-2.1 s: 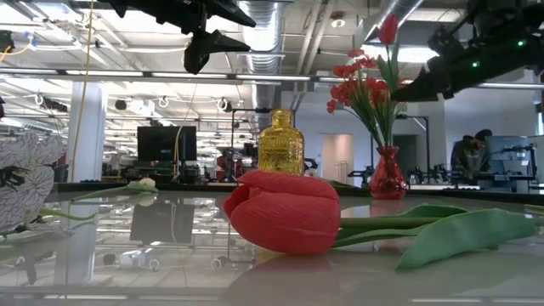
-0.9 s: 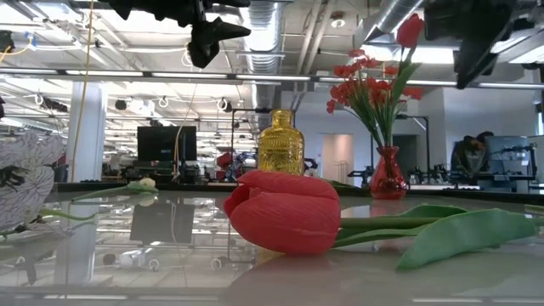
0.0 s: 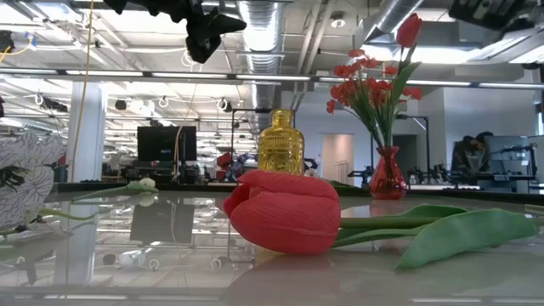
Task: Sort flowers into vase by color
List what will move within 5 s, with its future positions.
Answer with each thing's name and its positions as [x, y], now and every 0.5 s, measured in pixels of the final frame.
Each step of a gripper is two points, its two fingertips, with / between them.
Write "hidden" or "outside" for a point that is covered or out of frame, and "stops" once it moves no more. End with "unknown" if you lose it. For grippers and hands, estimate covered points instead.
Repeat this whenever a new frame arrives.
red tulip: [374, 221] [374, 221] [374, 221] hidden hidden hidden hidden hidden [402, 39] [399, 62] [390, 79]
robot's left gripper: [245, 24]/outside [242, 23]/outside [237, 30]/[231, 3] [231, 42]/[226, 18] [234, 49]/[231, 27] [236, 50]/[236, 28] [239, 53]/[242, 31] [238, 54]/[241, 32] stops
robot's right gripper: outside outside outside/[516, 256] outside outside outside outside outside [407, 22]/[407, 22] [394, 60]/[395, 61] [383, 80]/[383, 81]

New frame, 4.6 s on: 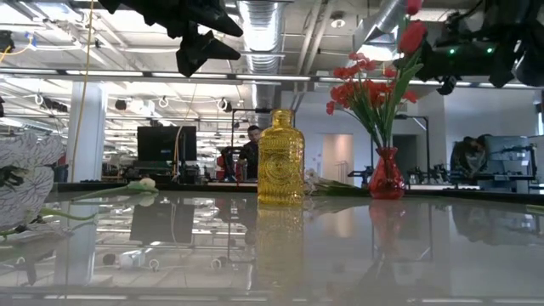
red tulip: [401, 96] [401, 96] [405, 96] [408, 96] [424, 100] [419, 98] [415, 95] stops
red tulip: [399, 66] [388, 82] [382, 92] [381, 92] [386, 90] [388, 90] [390, 89] [378, 102] [373, 107] stops
robot's left gripper: [239, 55]/[241, 35] [237, 58]/[240, 39] [237, 59]/[239, 39] [237, 59]/[239, 39] [232, 63]/[234, 43] [232, 63]/[234, 43] [232, 63]/[234, 44] [232, 63]/[234, 44] [231, 67]/[233, 49] [182, 84]/[177, 61] outside
robot's right gripper: [392, 64]/[392, 64] [381, 81]/[382, 82] [377, 91]/[377, 91] [373, 90]/[379, 94] [380, 96]/[387, 99] [386, 87]/[393, 89] [385, 89]/[393, 92] [386, 84]/[394, 87] [417, 68]/[425, 72] [443, 90]/[452, 94] [434, 85]/[442, 90]

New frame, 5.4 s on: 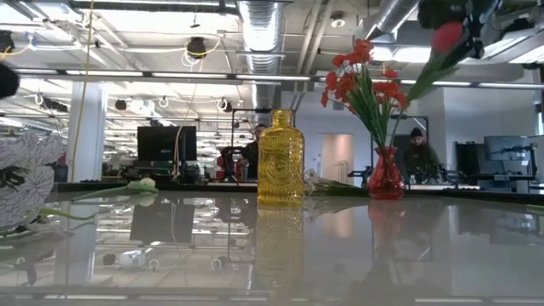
bunch of white flowers: [21, 187] [28, 159] [47, 47] hidden [298, 9] [284, 11] [279, 14] [287, 21] [292, 38] [293, 60] [293, 78]
robot's left gripper: outside outside outside outside outside [279, 9]/[279, 9] [284, 23]/[284, 23] [294, 28]/[294, 28] [296, 42]/[298, 37] [291, 64]/[294, 52] [225, 65]/[225, 55]
robot's right gripper: [429, 71]/[434, 78] [425, 4]/[430, 21] outside/[441, 4] outside outside outside outside outside outside/[453, 1] [470, 3]/[469, 16] [483, 20]/[484, 31]

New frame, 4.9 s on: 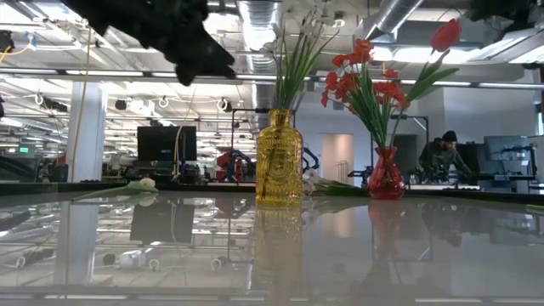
red tulip: [413, 94] [413, 94] [413, 94] [413, 94] [413, 94] [413, 94] [422, 104] [429, 111] [428, 109] [428, 105] [428, 101]
robot's left gripper: [234, 73]/[235, 63] [217, 51]/[220, 42] [217, 55]/[220, 43] [212, 58]/[215, 46] [212, 58]/[215, 45] [212, 58]/[216, 44] [214, 54]/[218, 40] [214, 54]/[218, 40] [214, 54]/[218, 40] [213, 56]/[218, 43] [213, 57]/[218, 45]
robot's right gripper: [474, 8]/[474, 21] [439, 33]/[446, 40] [417, 68]/[423, 72] [429, 103]/[433, 107] [428, 148]/[431, 152] [433, 171]/[432, 170] [423, 195]/[420, 191] [424, 199]/[422, 197] [419, 196]/[419, 196] [423, 164]/[423, 164] [433, 146]/[433, 146]

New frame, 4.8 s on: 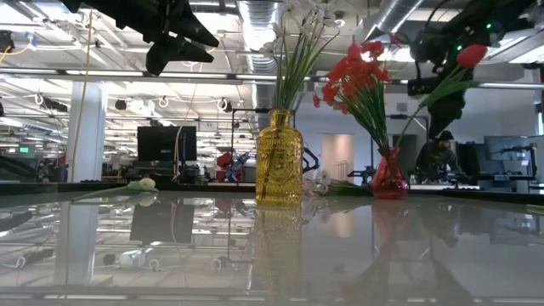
red tulip: [428, 102] [428, 100] [428, 101] [399, 105] [395, 106] stops
red tulip: [371, 109] [371, 109] [371, 109] [348, 109] [343, 109] stops
bunch of small red flowers: [363, 99] [363, 99] [363, 99] [340, 99] stops
bunch of white flowers: [343, 187] [343, 187] [343, 187] [343, 187] [344, 187] [346, 186] [348, 185] [348, 185] [348, 185] [352, 153] [365, 65]
red glass vase: [389, 174] [389, 174] [388, 174] [362, 174] [357, 174] stops
robot's left gripper: [213, 58]/[218, 45] [214, 57]/[218, 44] [214, 57]/[218, 44] [212, 60]/[216, 48] [211, 62]/[215, 50] [211, 62]/[215, 51] [213, 59]/[218, 47] [212, 62]/[217, 50] [210, 68]/[214, 57] stops
robot's right gripper: [431, 139]/[431, 139] [423, 171]/[423, 171] [411, 187]/[414, 186] [410, 203]/[412, 201] [414, 195]/[414, 195] [406, 129]/[406, 129] [393, 169]/[397, 171] [384, 188]/[389, 189] [382, 198]/[385, 197] [384, 179]/[384, 179] [377, 74]/[378, 74]

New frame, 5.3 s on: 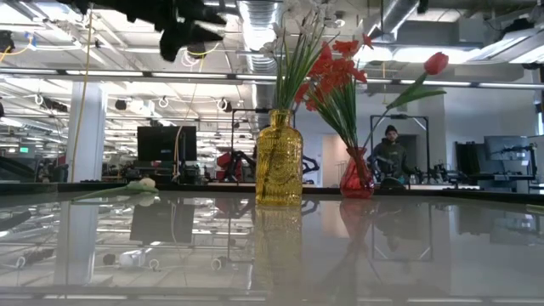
bunch of white flowers: [378, 4] hidden hidden hidden hidden hidden hidden hidden [264, 13] [266, 23] [271, 39]
robot's left gripper: [222, 39]/[225, 26] outside outside outside outside outside outside outside [260, 1]/[260, 1] [272, 26]/[272, 26] [276, 51]/[276, 51]

